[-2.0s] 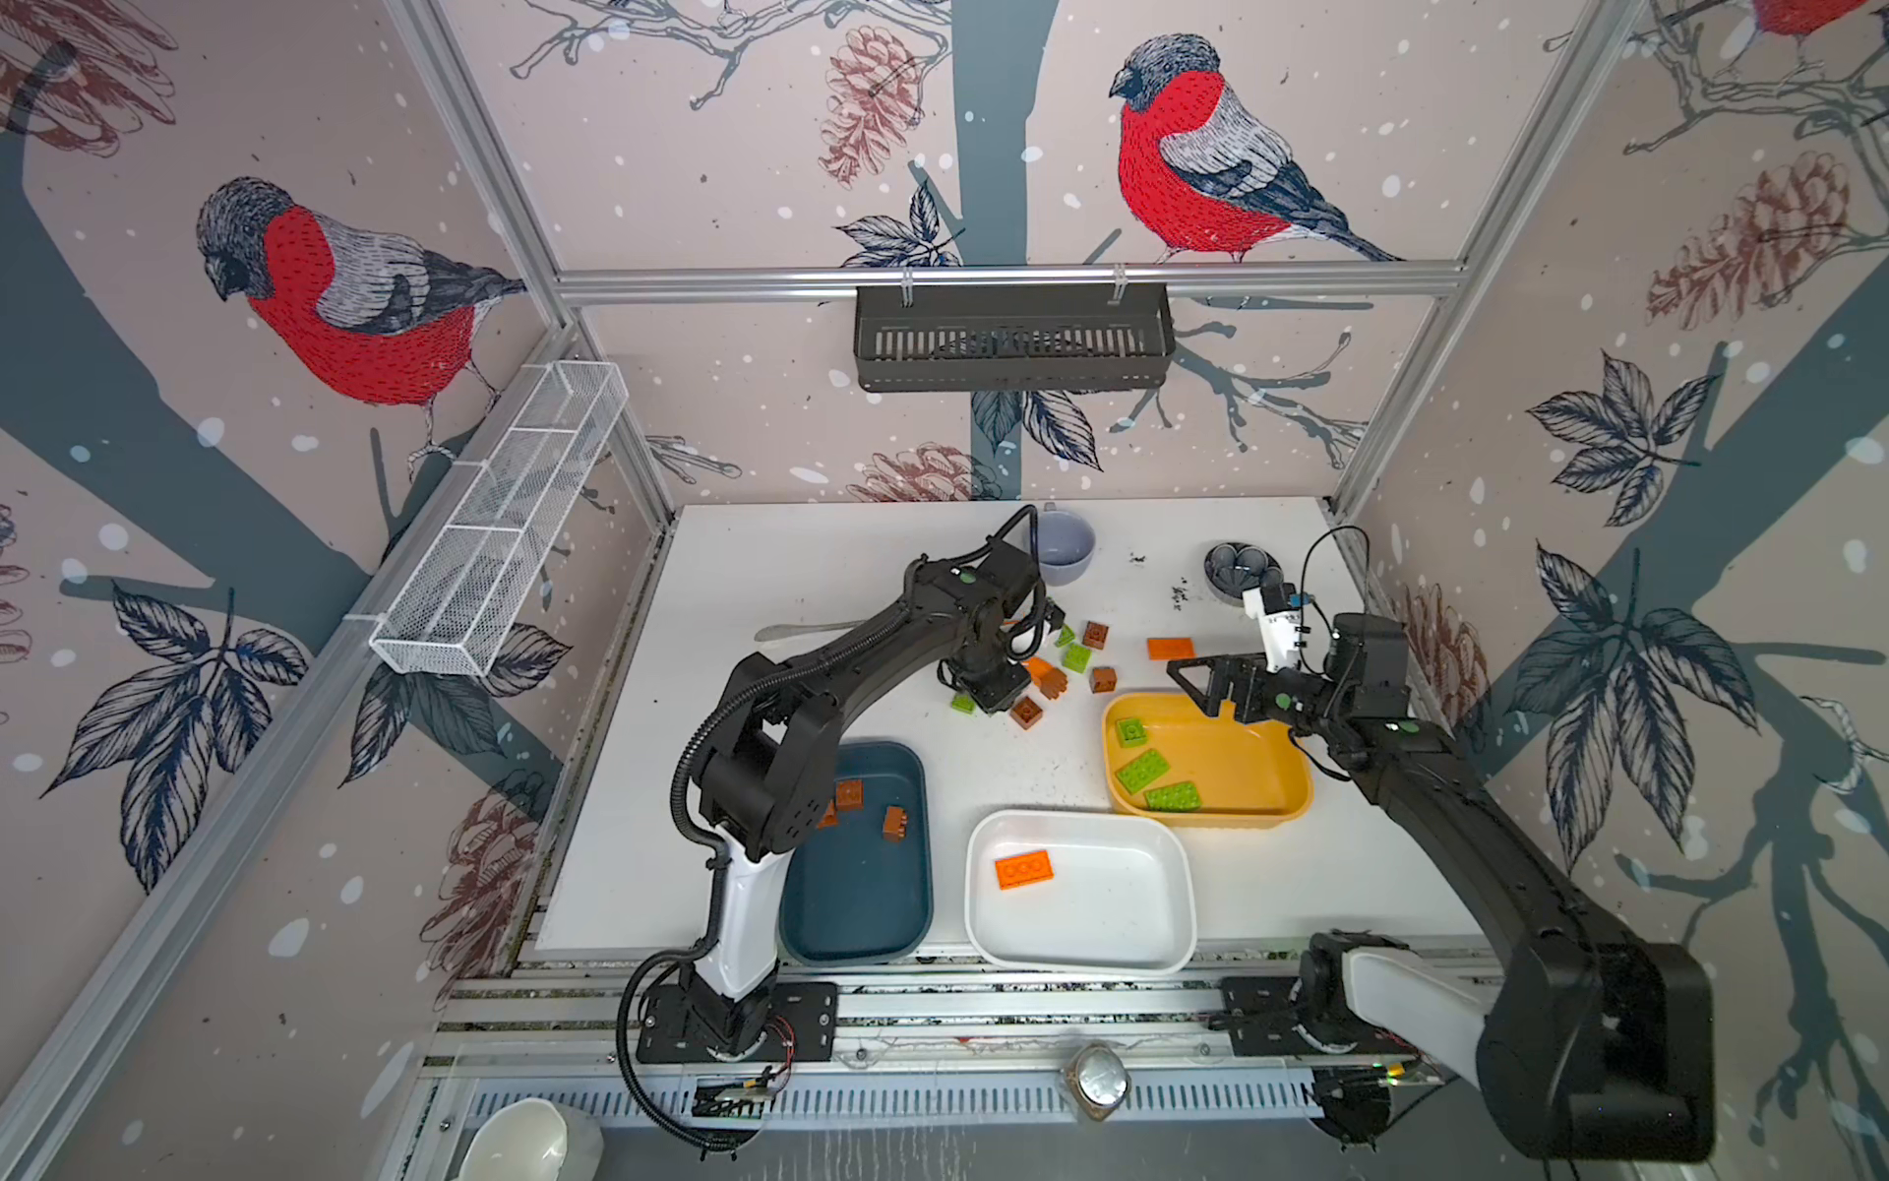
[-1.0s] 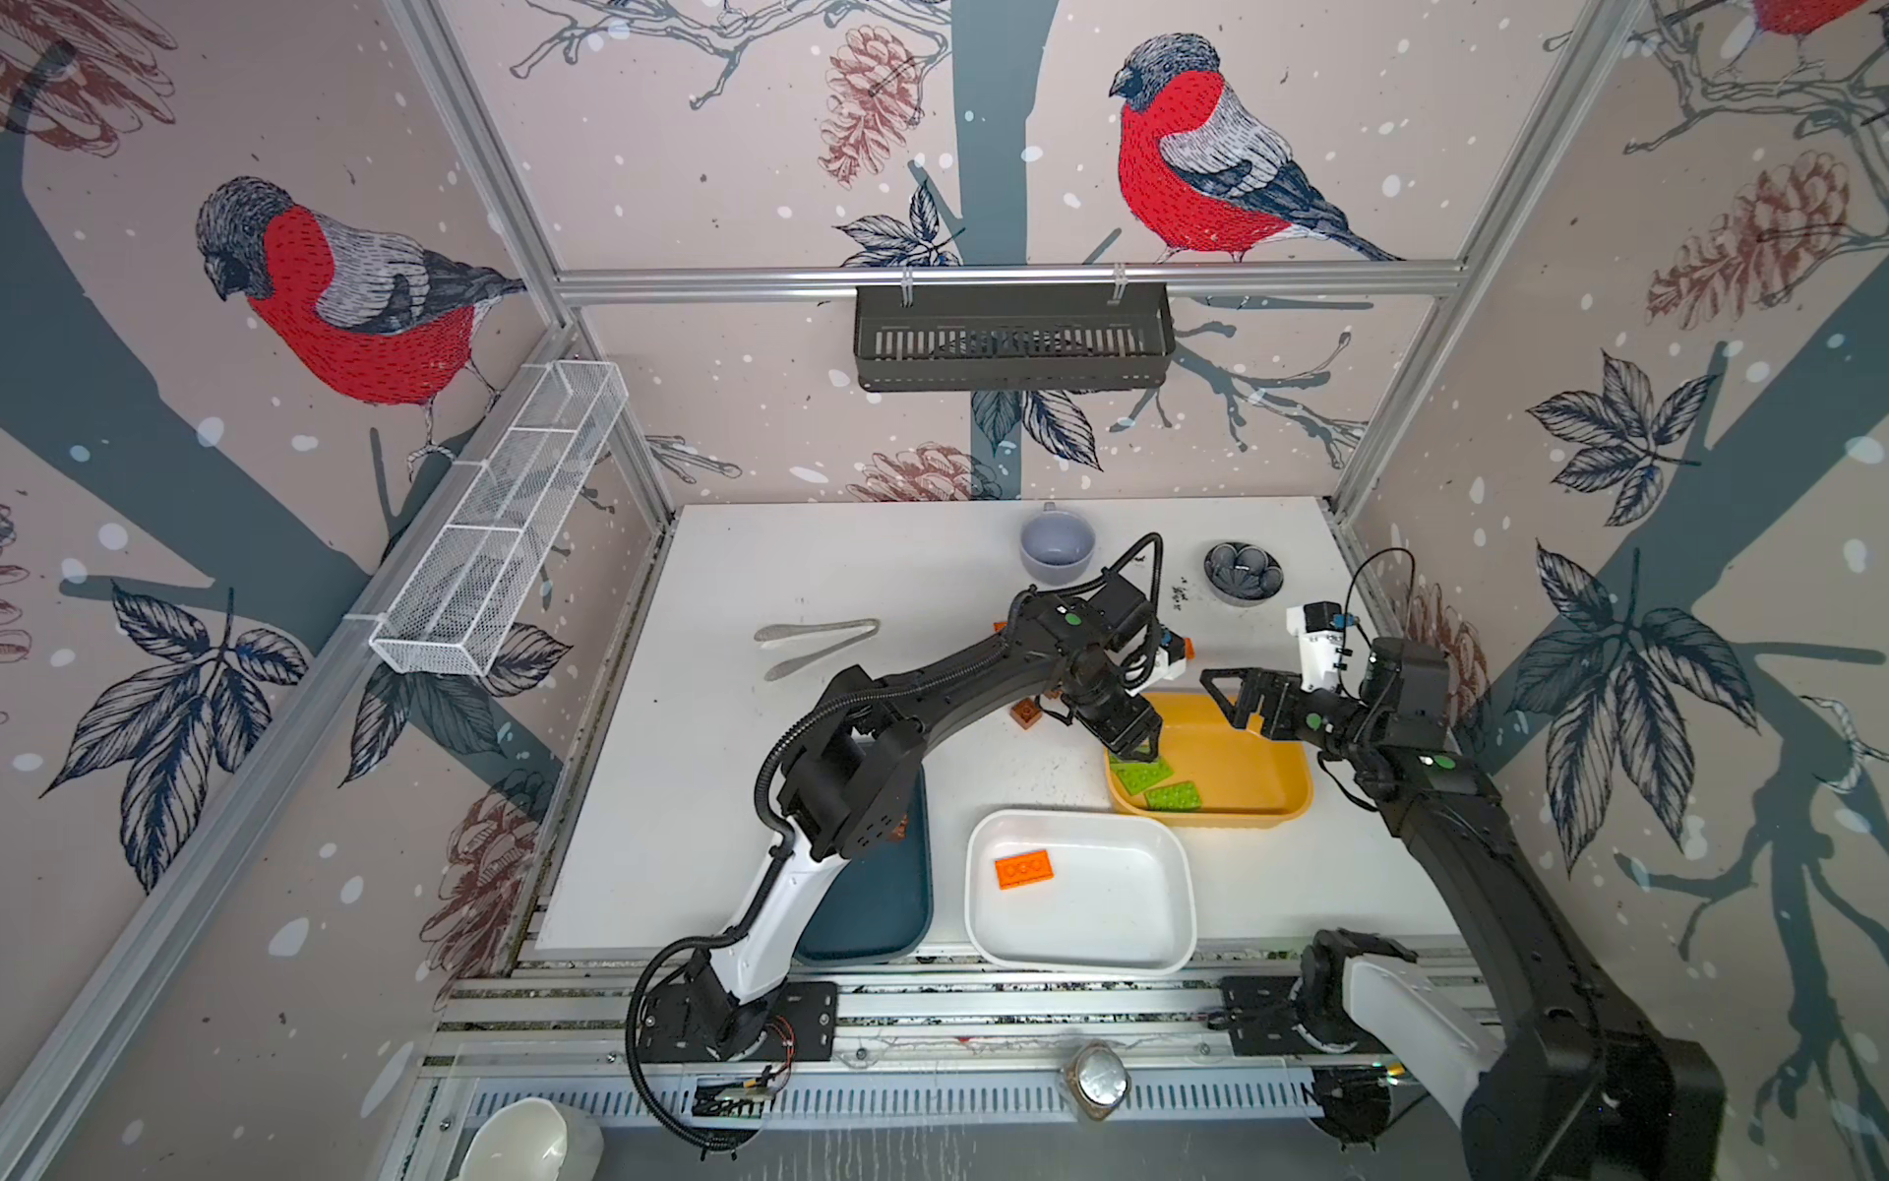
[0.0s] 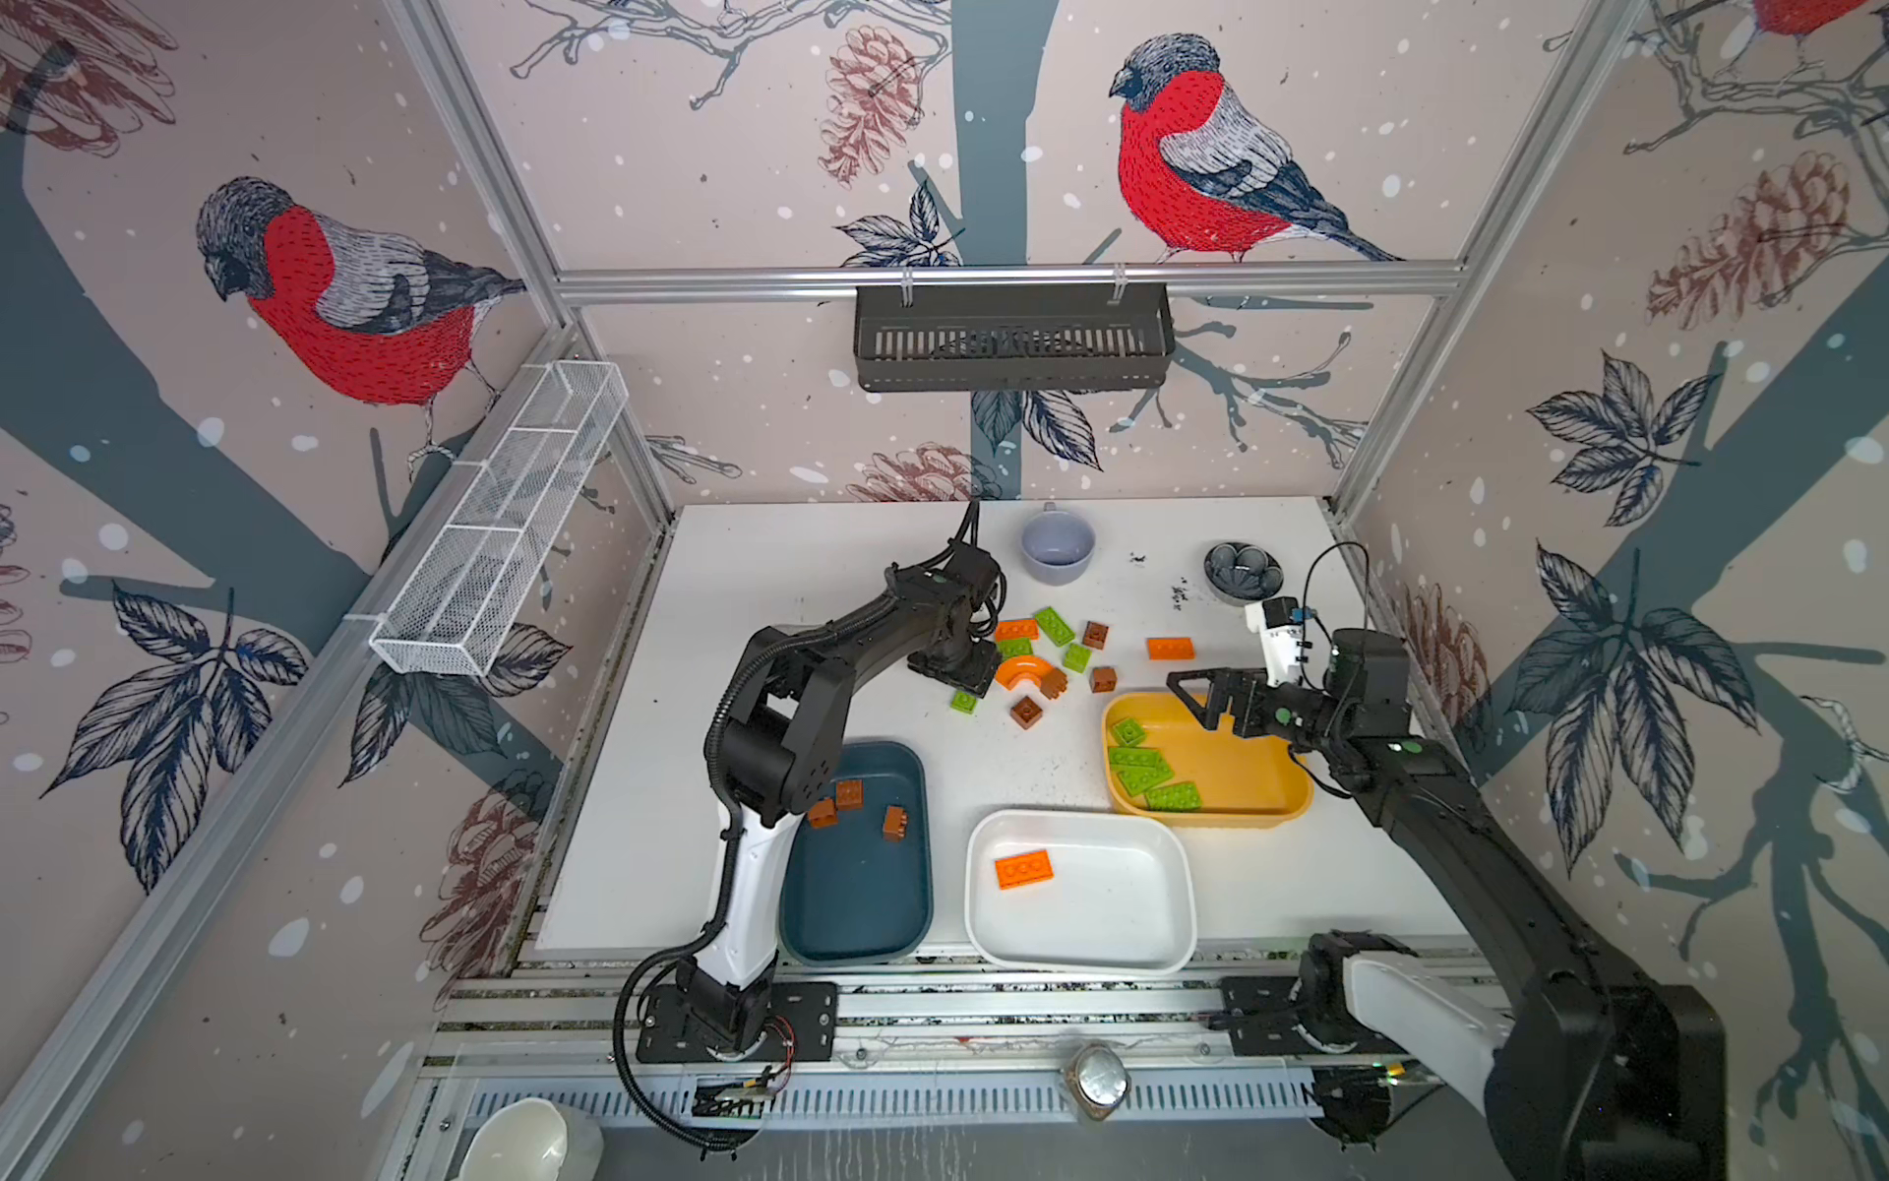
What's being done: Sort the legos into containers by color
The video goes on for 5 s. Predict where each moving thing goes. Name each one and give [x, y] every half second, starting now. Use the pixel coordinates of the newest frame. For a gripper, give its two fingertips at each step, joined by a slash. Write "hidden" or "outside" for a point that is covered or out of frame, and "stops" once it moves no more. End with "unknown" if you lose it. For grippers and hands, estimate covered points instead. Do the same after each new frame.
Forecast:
green lego brick: [968, 691] [962, 688] [956, 688] hidden [1163, 735] stops
robot's left gripper: [942, 671]/[984, 688] [949, 674]/[980, 687] [959, 672]/[979, 680] [1088, 656]/[1107, 665] [1163, 704]/[1182, 714] [1125, 665]/[1164, 687] [1023, 673]/[1061, 700] [1012, 697]/[1047, 723] [1023, 706]/[1040, 719] [996, 681]/[1016, 692] [879, 763]/[903, 765]
robot's right gripper: [1170, 679]/[1214, 676] [1170, 678]/[1214, 676] [1172, 675]/[1216, 673] [1200, 661]/[1249, 661] [1219, 668]/[1272, 670] [1214, 668]/[1265, 670] [1193, 669]/[1241, 667] [1188, 669]/[1236, 666] [1188, 669]/[1237, 666] [1183, 668]/[1230, 665] [1148, 661]/[1189, 652]

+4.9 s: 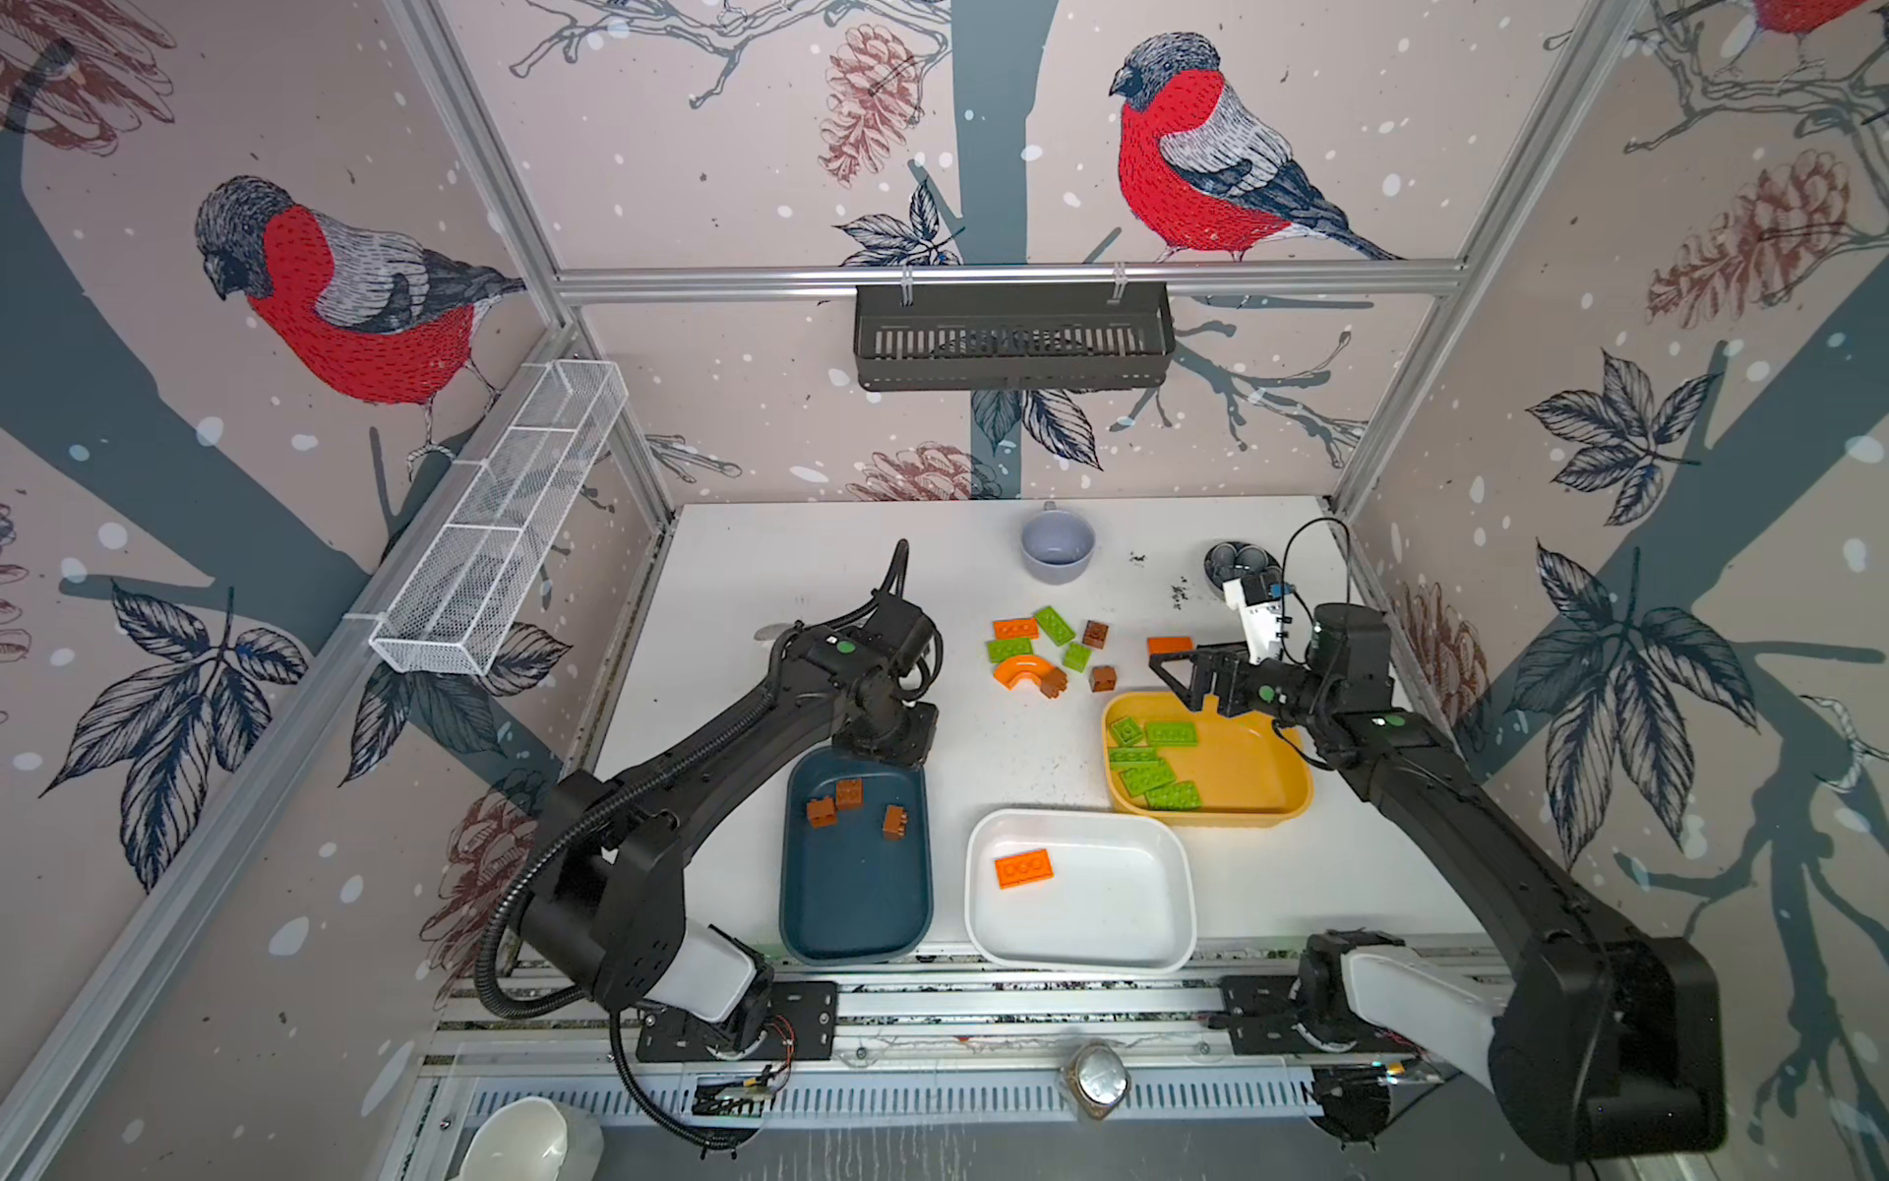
orange curved lego: [1024, 670] [1024, 670] [1024, 670] [1024, 670] [1026, 670] [1030, 670] [1033, 670] [1035, 666] [1058, 778] [1048, 856] [1042, 903]
robot's left gripper: [897, 751]/[920, 756] [860, 756]/[904, 759] [925, 665]/[971, 674] [985, 649]/[1023, 667] [997, 671]/[1025, 685] [1011, 668]/[1035, 680] [1011, 667]/[1029, 678] [1007, 651]/[1025, 663] [1038, 778]/[1054, 799] [1023, 846]/[1046, 882] [1001, 728]/[1035, 765]

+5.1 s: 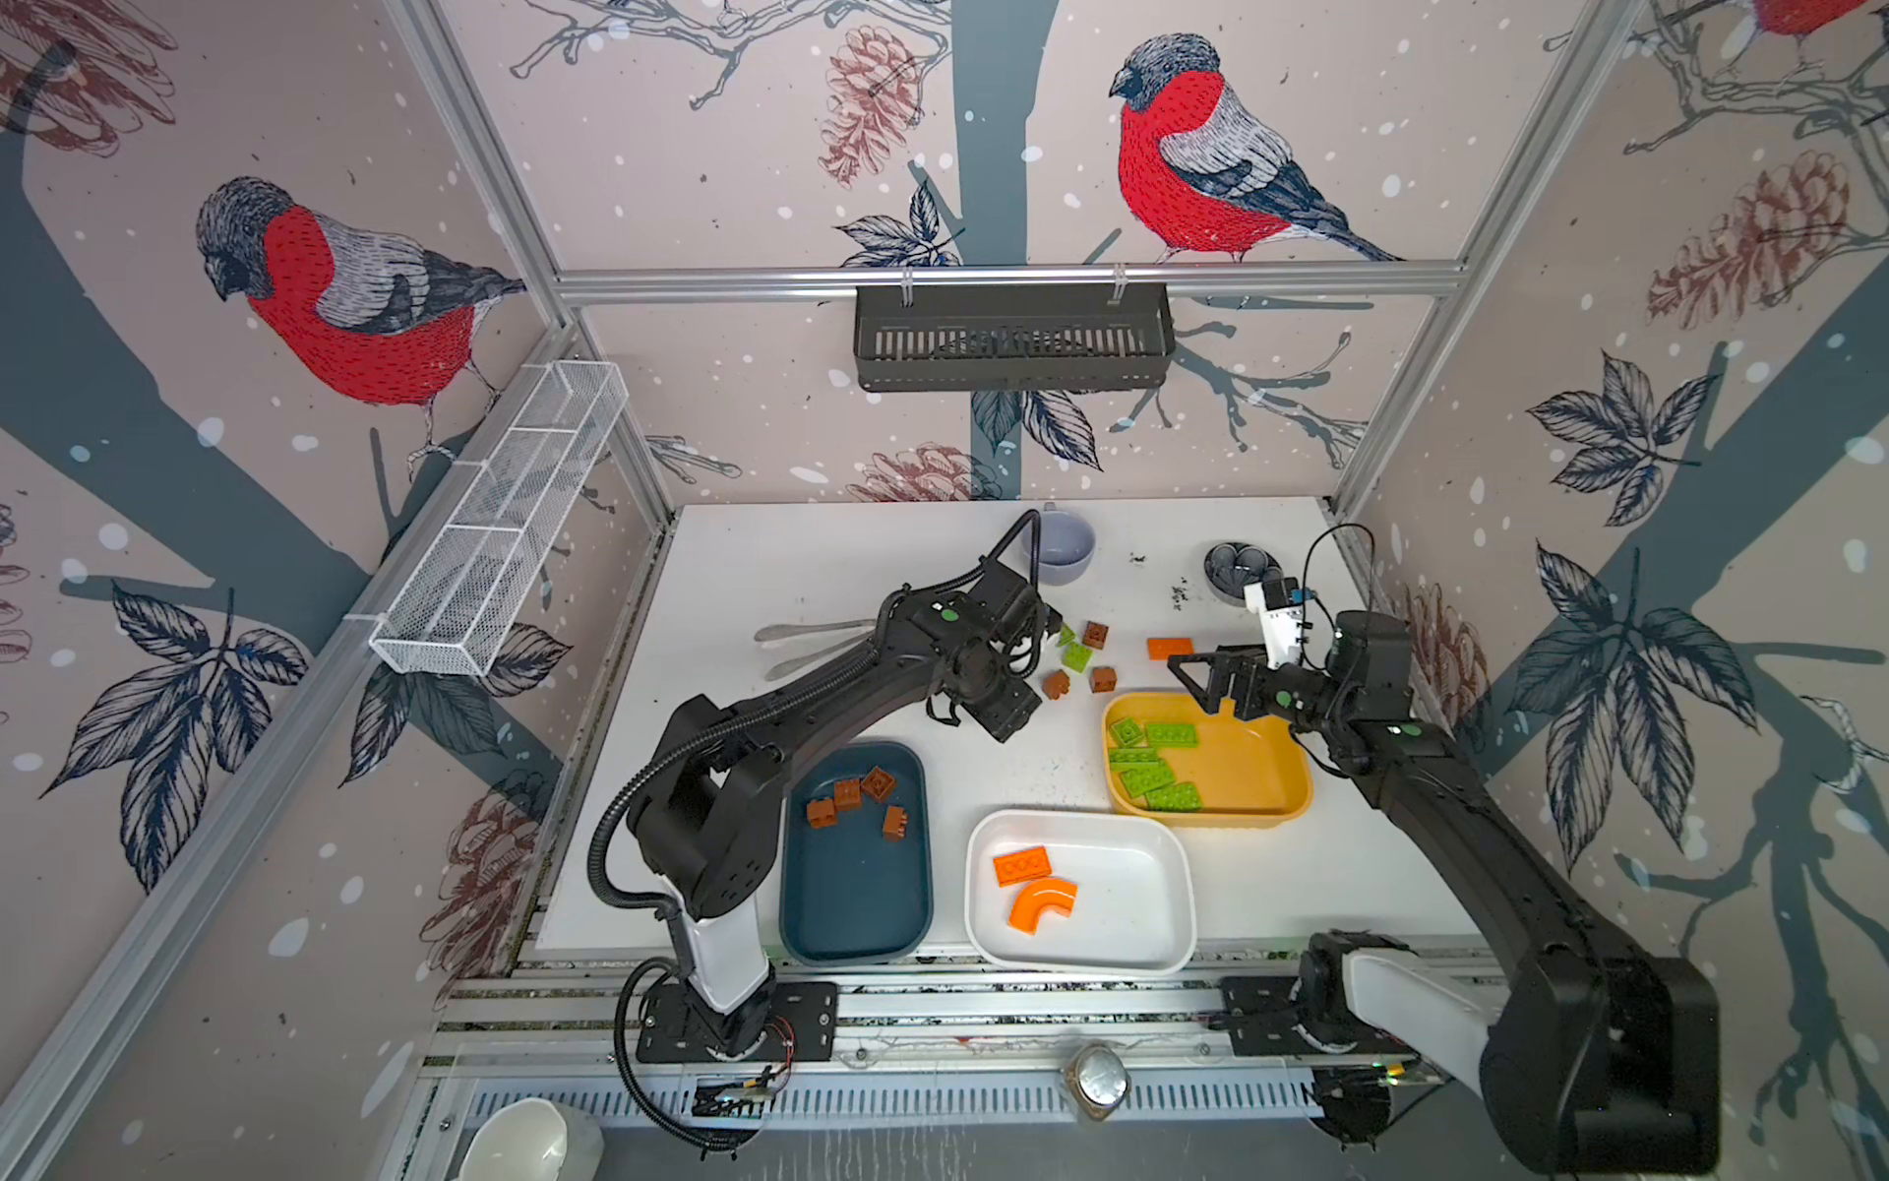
green lego brick: hidden hidden [1009, 650] [1009, 650] [1009, 650] hidden hidden [1139, 762] stops
robot's left gripper: [987, 690]/[1023, 724] [977, 632]/[1006, 663] [994, 634]/[1020, 664] [1007, 651]/[1020, 667] [1007, 662]/[1020, 675] [1056, 715]/[1067, 733] [1093, 777]/[1103, 798] [1144, 747]/[1157, 768] [1096, 675]/[1127, 713] [1000, 605]/[1034, 636] [1001, 609]/[1030, 639]

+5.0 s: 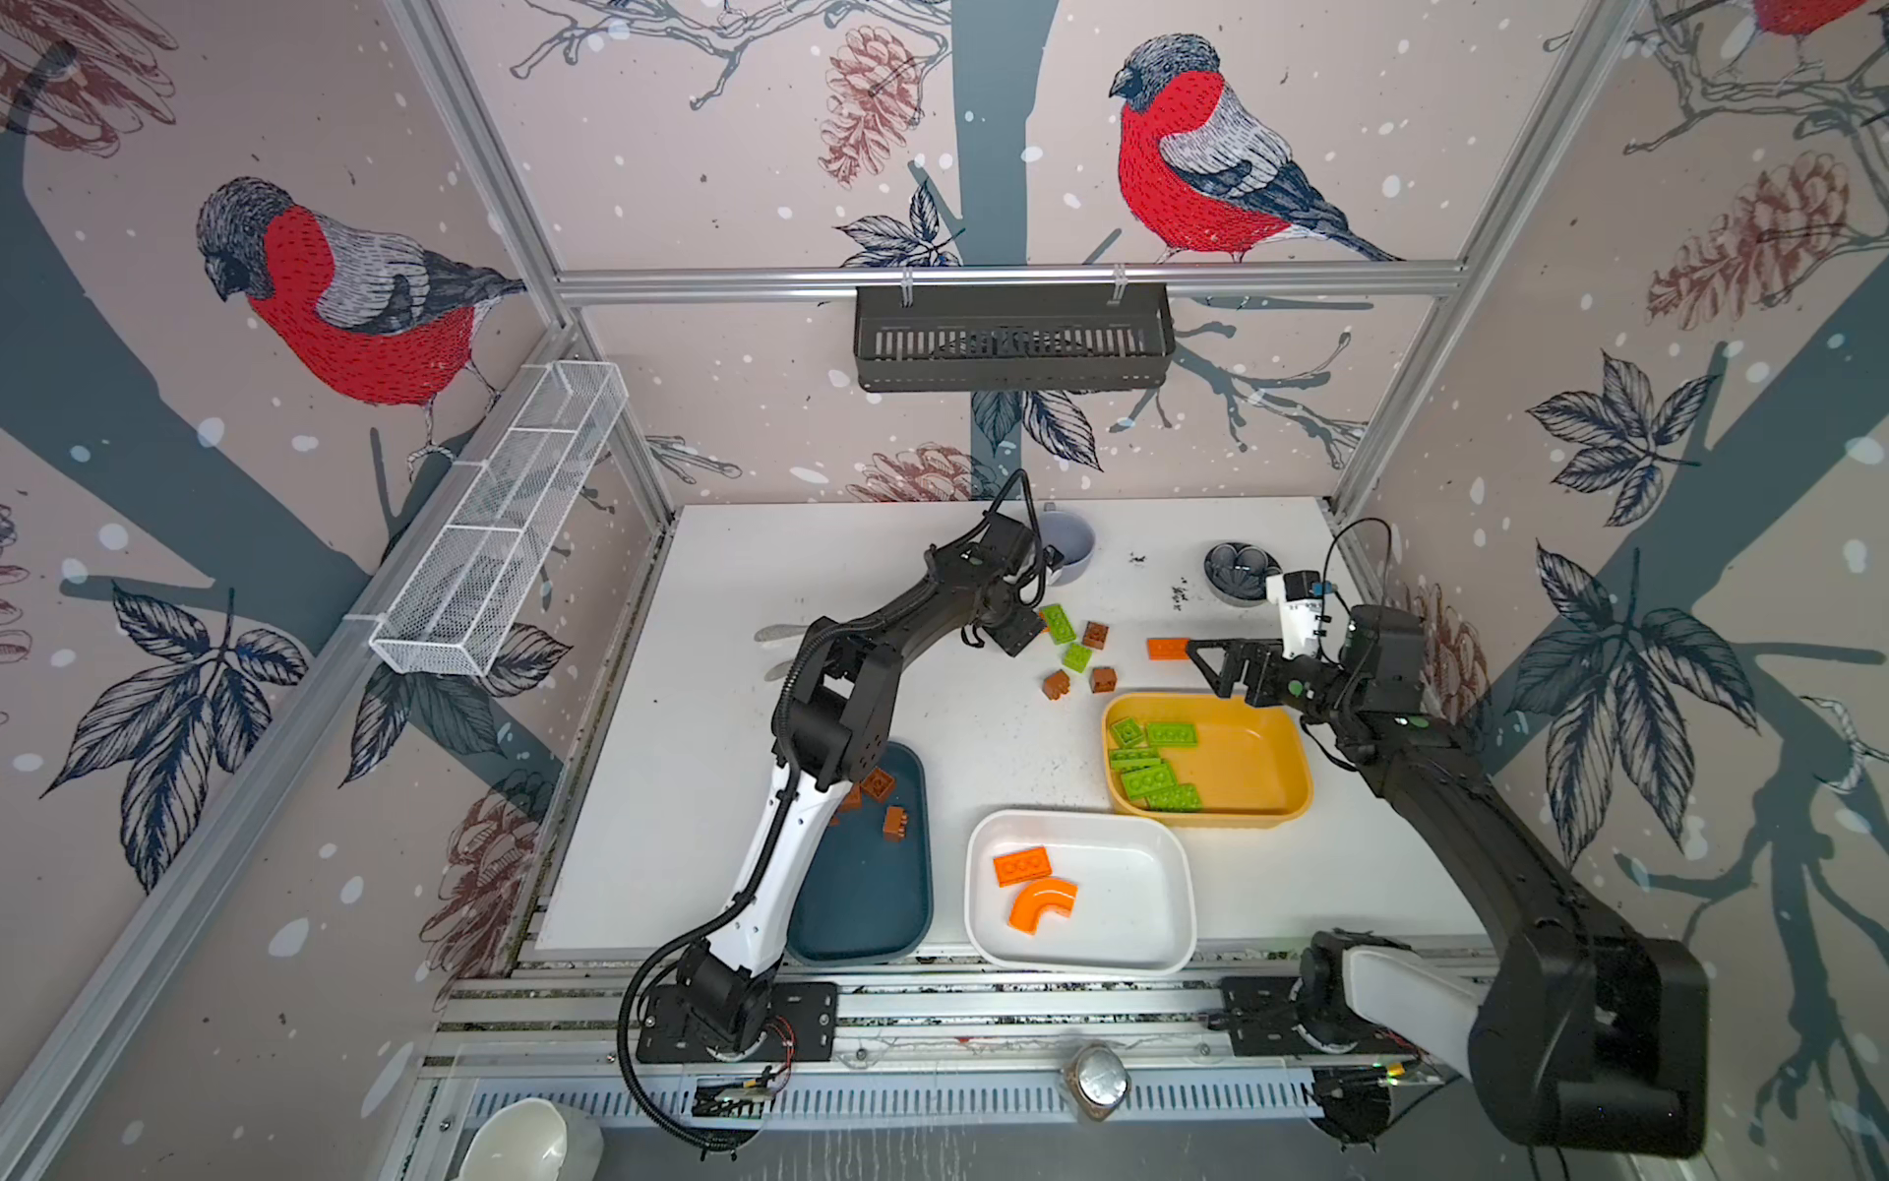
orange lego brick: hidden hidden [1045, 667] [1073, 772] [1063, 865] stops
robot's left gripper: [1001, 609]/[1030, 639] [1020, 622]/[1031, 633] [1014, 627]/[1028, 641] [1065, 773]/[1076, 794] [1042, 788]/[1071, 842] [927, 711]/[980, 746] [867, 674]/[927, 679] [870, 673]/[929, 675] [872, 675]/[930, 677] [863, 676]/[922, 677] [825, 674]/[884, 660]
robot's right gripper: [1190, 646]/[1236, 644] [1189, 647]/[1235, 645] [1188, 647]/[1235, 646] [1184, 645]/[1229, 643] [1167, 646]/[1212, 638] [1097, 642]/[1145, 638] [1030, 659]/[1074, 680] [1025, 666]/[1060, 687] [1046, 672]/[1067, 685] [1034, 662]/[1051, 670] [962, 704]/[978, 697]

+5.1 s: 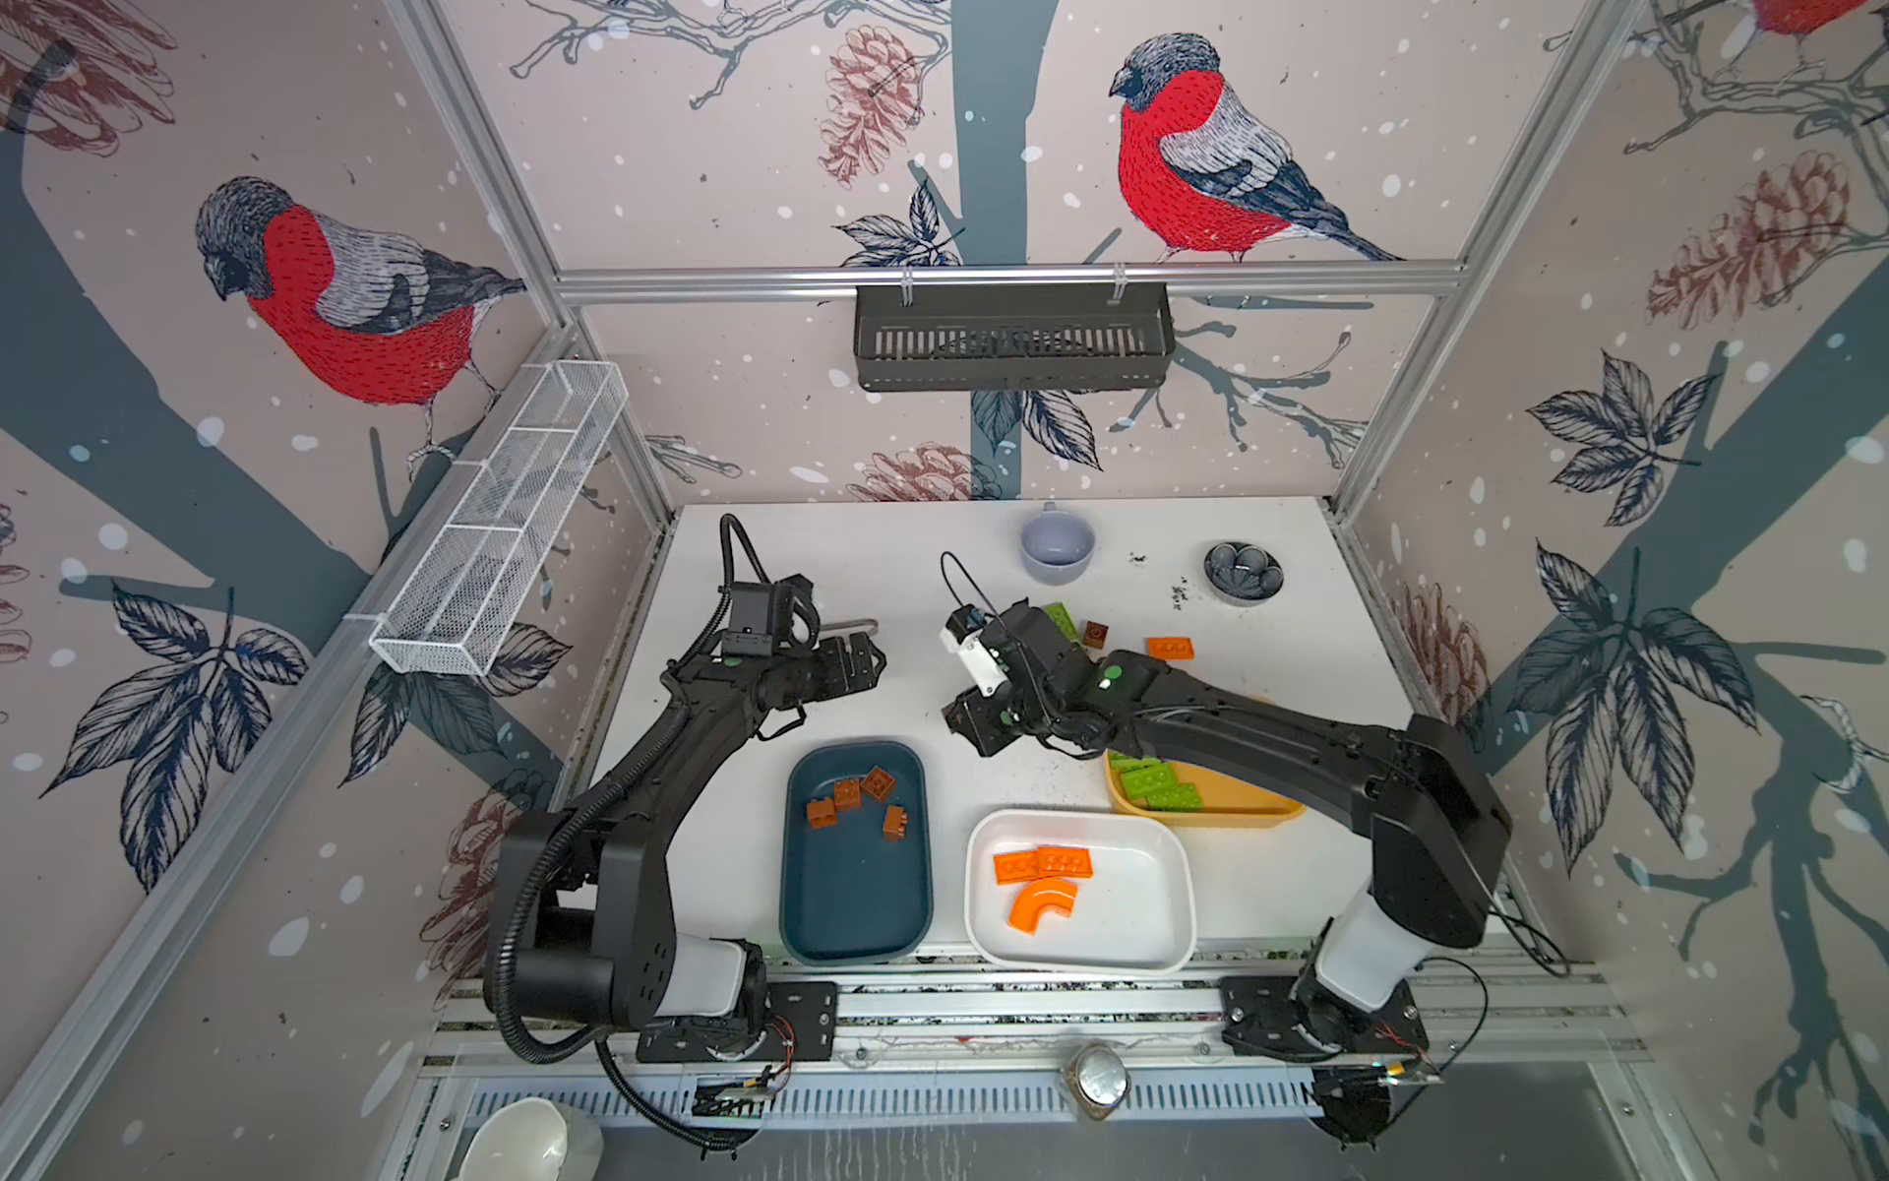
robot's left gripper: [823, 677]/[882, 660] [817, 682]/[876, 662] [826, 690]/[883, 670] [833, 689]/[888, 669] [835, 686]/[890, 667] [835, 688]/[891, 669] [845, 689]/[897, 670] [857, 684]/[905, 664] [862, 672]/[908, 652] [881, 664]/[919, 643] [880, 661]/[918, 641]
robot's right gripper: [946, 721]/[961, 712] [856, 819]/[868, 794] [904, 723]/[936, 690] [1022, 648]/[1069, 636] [1051, 653]/[1093, 648] [1048, 649]/[1088, 651] [1038, 654]/[1068, 654] [1045, 657]/[1065, 656] [1057, 641]/[1078, 639] [1169, 727]/[1192, 731] [1116, 661]/[1162, 666]

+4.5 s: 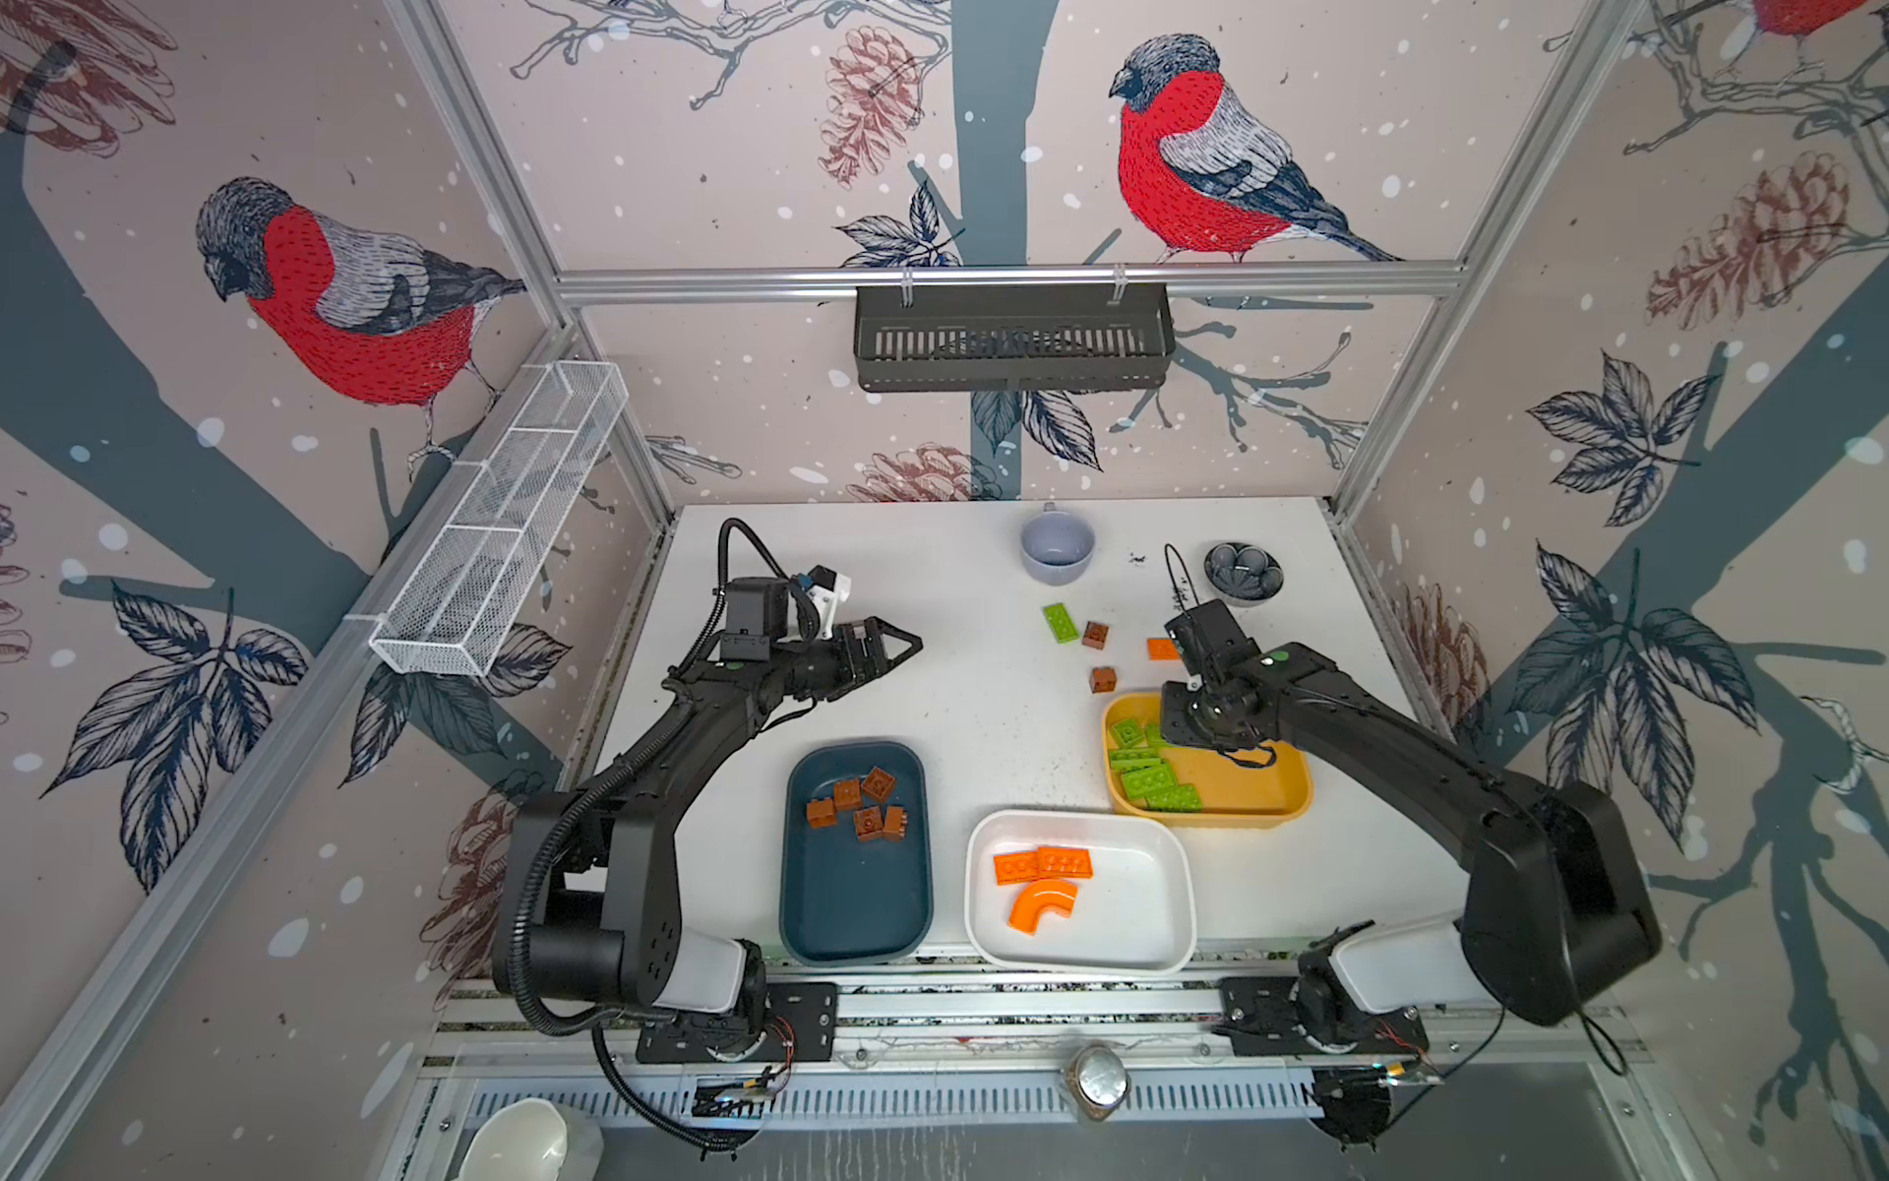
green lego brick: [1060, 623] [1060, 623] [1060, 623] [1060, 623] hidden hidden hidden [1225, 788] stops
robot's right gripper: [1167, 723]/[1190, 727] [1124, 668]/[1169, 674] [1051, 613]/[1089, 608] [1048, 615]/[1074, 609] [1043, 623]/[1060, 618] [1104, 647]/[1125, 645] [1164, 757]/[1192, 758] [1117, 664]/[1163, 663] [1102, 634]/[1139, 613] [1087, 638]/[1112, 610] [1089, 637]/[1101, 622]

